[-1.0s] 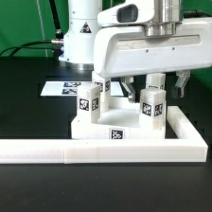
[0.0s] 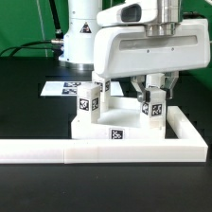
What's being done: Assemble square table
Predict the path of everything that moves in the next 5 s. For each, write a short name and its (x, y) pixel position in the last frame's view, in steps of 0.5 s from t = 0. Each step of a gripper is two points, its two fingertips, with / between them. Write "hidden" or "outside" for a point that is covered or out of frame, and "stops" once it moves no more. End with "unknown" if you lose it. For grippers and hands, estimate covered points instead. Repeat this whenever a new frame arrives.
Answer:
white square tabletop: (122, 121) (130, 122) (135, 123) (133, 122) (133, 122) (133, 122) (134, 122) (134, 122) (134, 122) (130, 120) (124, 118)
white table leg: (153, 109) (160, 108) (167, 107) (166, 107) (167, 107) (167, 107) (167, 107) (167, 107) (168, 107) (162, 107) (154, 107)
white table leg: (88, 104) (97, 106) (104, 108) (102, 107) (102, 107) (102, 107) (102, 107) (103, 107) (103, 107) (98, 104) (92, 101)
white table leg: (101, 91) (102, 90) (101, 91) (99, 90) (99, 90) (99, 90) (100, 90) (100, 90) (101, 90) (102, 89) (105, 87)
gripper: (148, 101)/(162, 98) (151, 100)/(169, 99) (159, 98)/(174, 99) (157, 97)/(175, 99) (149, 96)/(187, 98) (148, 98)/(187, 96) (153, 101)/(188, 97) (160, 100)/(179, 98) (161, 99)/(178, 99) (157, 99)/(175, 99) (147, 98)/(163, 100)

